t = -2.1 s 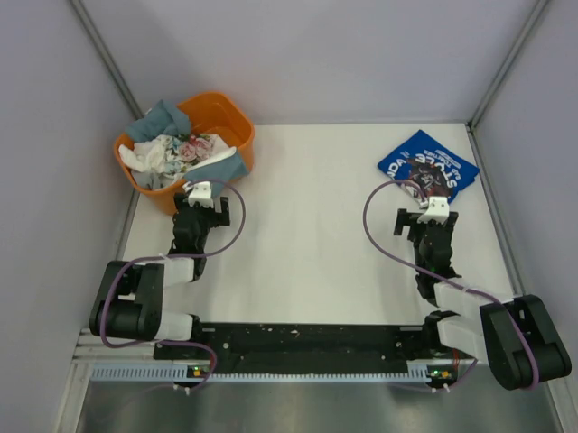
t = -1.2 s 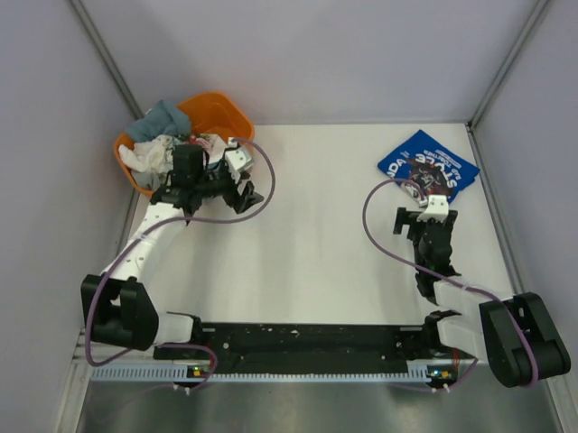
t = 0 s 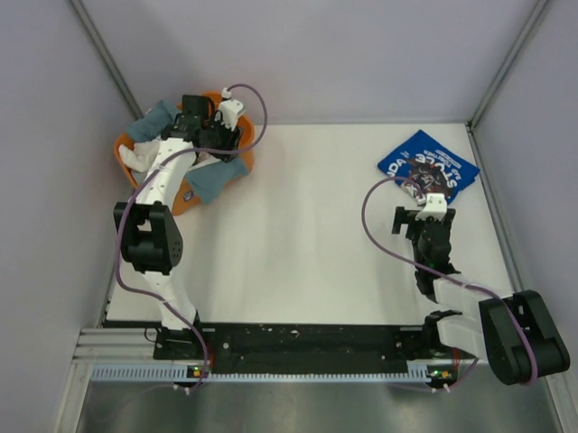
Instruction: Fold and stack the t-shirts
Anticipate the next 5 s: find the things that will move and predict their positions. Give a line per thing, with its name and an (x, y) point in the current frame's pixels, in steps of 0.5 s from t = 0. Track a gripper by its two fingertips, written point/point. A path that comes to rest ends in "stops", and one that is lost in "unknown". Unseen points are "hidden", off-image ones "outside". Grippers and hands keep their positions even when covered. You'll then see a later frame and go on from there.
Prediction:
white floral-print t-shirt: (175, 153) (177, 150) (179, 145) (216, 187) (256, 234) (272, 255) (266, 253) (264, 257) (265, 262) (278, 262) (313, 260)
robot's left gripper: (226, 148)/(238, 155) (229, 144)/(232, 145) (199, 105)/(199, 105) (94, 10)/(94, 10) (289, 128)/(289, 128) (270, 129)/(270, 129) (220, 156)/(220, 156) (190, 160)/(209, 174) (244, 203)/(252, 220) (249, 211)/(256, 228) (267, 212)/(275, 237)
robot's right gripper: (401, 210)/(434, 211) (401, 210)/(434, 211) (400, 210)/(433, 211) (398, 210)/(431, 211) (391, 212)/(423, 209) (360, 201)/(385, 193) (315, 236)/(332, 231) (308, 242)/(323, 238) (326, 260)/(344, 254) (328, 258)/(329, 258) (342, 199)/(342, 198)

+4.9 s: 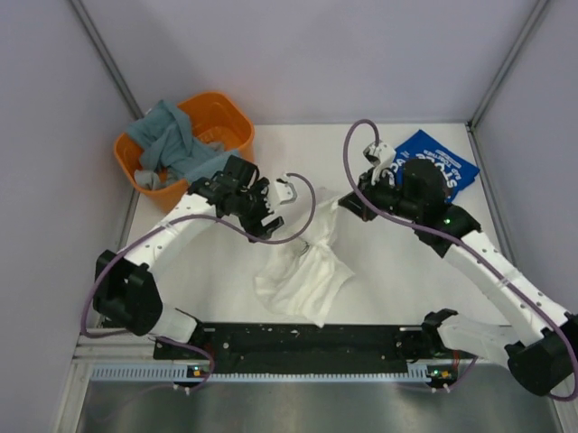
white floral-print t-shirt: (305, 262) (342, 252) (361, 213) (352, 216) (350, 217) (350, 218) (352, 221) (346, 238) (350, 234) (355, 228) (359, 218)
robot's left gripper: (261, 212)/(270, 237) (279, 216)/(287, 239) (249, 189)/(263, 212) (233, 190)/(250, 211) (226, 193)/(245, 213) (224, 194)/(243, 214) (222, 194)/(240, 214) (249, 198)/(264, 221) (314, 225)/(318, 253) (338, 215)/(351, 228) (334, 221)/(334, 221)
robot's right gripper: (339, 201)/(340, 201) (355, 180)/(355, 180) (351, 133)/(352, 133) (326, 164)/(343, 152) (318, 224)/(331, 211) (319, 232)/(331, 220) (327, 225)/(328, 224) (354, 187)/(355, 186) (364, 185)/(365, 184) (364, 177)/(365, 177) (381, 174)/(382, 173)

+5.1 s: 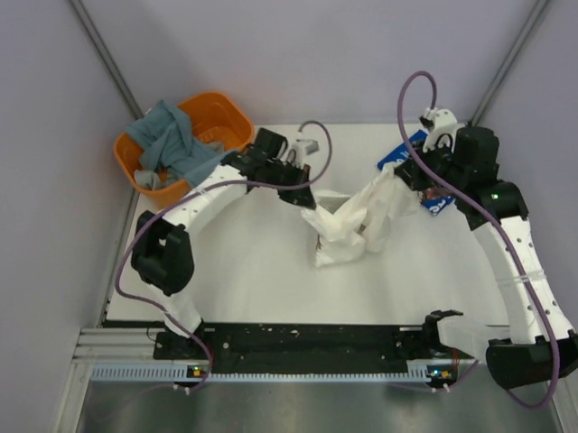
white floral-print t-shirt: (359, 216) (322, 170) (315, 167) (322, 181) (338, 206) (338, 206) (339, 200) (343, 172) (344, 150) (307, 202) (297, 247)
robot's left gripper: (315, 206)/(315, 206) (239, 133)/(239, 133) (202, 93)/(202, 93) (261, 92)/(269, 100) (304, 142)/(314, 165) (323, 251)/(321, 276) (333, 254)/(333, 270) (308, 227)/(308, 227) (235, 110)/(235, 110) (209, 197)/(209, 197) (199, 271)/(201, 282)
robot's right gripper: (396, 169)/(397, 169) (423, 162)/(425, 162) (436, 159)/(438, 158) (410, 168)/(411, 168) (402, 166)/(404, 166) (401, 176)/(403, 176) (402, 180)/(403, 180) (417, 174)/(418, 174) (445, 93)/(446, 92) (337, 246)/(337, 245) (318, 315)/(325, 291)

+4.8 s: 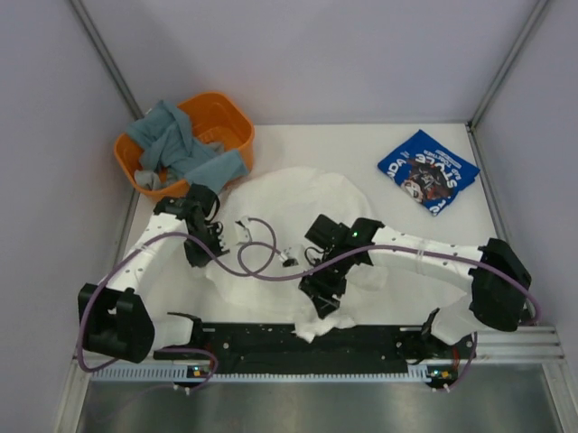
white floral-print t-shirt: (297, 247) (297, 247) (302, 243) (310, 232) (312, 229) (312, 229) (313, 227) (314, 224) (315, 222) stops
robot's left gripper: (202, 262)/(203, 266) (186, 273)/(189, 287) (181, 274)/(185, 290) (205, 264)/(209, 281) (223, 291)/(222, 303) (219, 292)/(220, 304) (216, 284)/(216, 284) (222, 283)/(223, 287) (226, 283)/(226, 296) (233, 247)/(235, 258) (235, 245)/(236, 258)
robot's right gripper: (320, 316)/(323, 301) (351, 257)/(376, 252) (376, 242)/(377, 242) (391, 188)/(408, 190) (390, 249)/(412, 253) (388, 276)/(410, 285) (398, 273)/(399, 273) (415, 245)/(415, 245) (416, 223)/(417, 223) (422, 222)/(423, 222) (426, 220)/(426, 221)

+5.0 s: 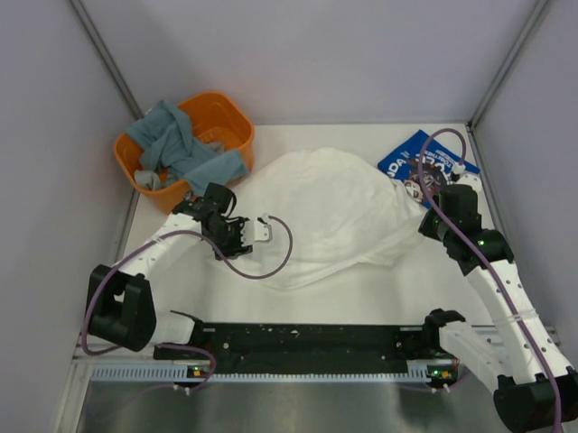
white floral-print t-shirt: (315, 219) (315, 219) (315, 219) (316, 217) (323, 208) (327, 226) (317, 263) (313, 271) (312, 263) (314, 189) (319, 120)
robot's left gripper: (235, 245)/(236, 258) (243, 241)/(244, 255) (254, 249)/(249, 264) (245, 260)/(245, 260) (222, 244)/(222, 244) (192, 252)/(192, 252) (190, 260)/(190, 260) (201, 261)/(201, 261) (200, 266)/(200, 266) (197, 248)/(197, 248) (153, 70)/(153, 70)
robot's right gripper: (426, 220)/(426, 221) (425, 219)/(426, 220) (424, 223)/(425, 223) (427, 224)/(427, 224) (435, 216)/(436, 216) (451, 236)/(452, 236) (443, 249)/(444, 249) (402, 243)/(402, 243) (404, 233)/(405, 233) (408, 217)/(409, 217) (528, 26)/(529, 26)

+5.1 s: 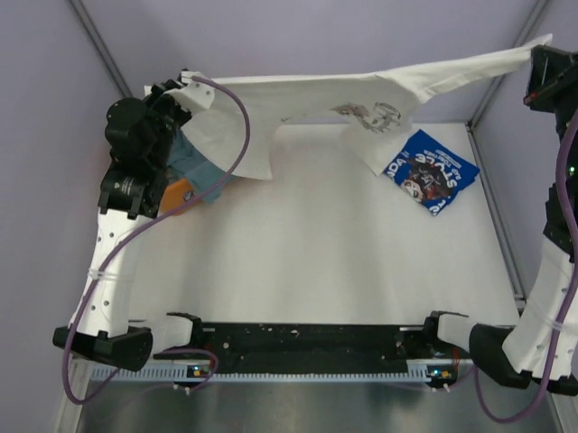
white floral-print t-shirt: (325, 110) (352, 187) (332, 229) (332, 223) (333, 218) (333, 213) (333, 212) (333, 212) (333, 214) (332, 221) (331, 222)
robot's left gripper: (164, 85)/(164, 85) (197, 189)/(197, 189) (201, 287)/(201, 287) (216, 245)/(216, 245) (223, 221)/(223, 221) (224, 219)/(224, 219) (218, 193)/(226, 204) (216, 243)/(219, 256) (217, 248)/(217, 248) (212, 264)/(212, 264) (212, 268)/(212, 268)
robot's right gripper: (538, 44)/(539, 44) (471, 182)/(472, 182) (415, 262)/(416, 262) (417, 232)/(417, 232) (420, 200)/(421, 201) (421, 200)/(421, 200) (420, 190)/(442, 198) (413, 237)/(436, 253) (427, 265)/(427, 265) (439, 254)/(450, 268) (433, 249)/(443, 267)

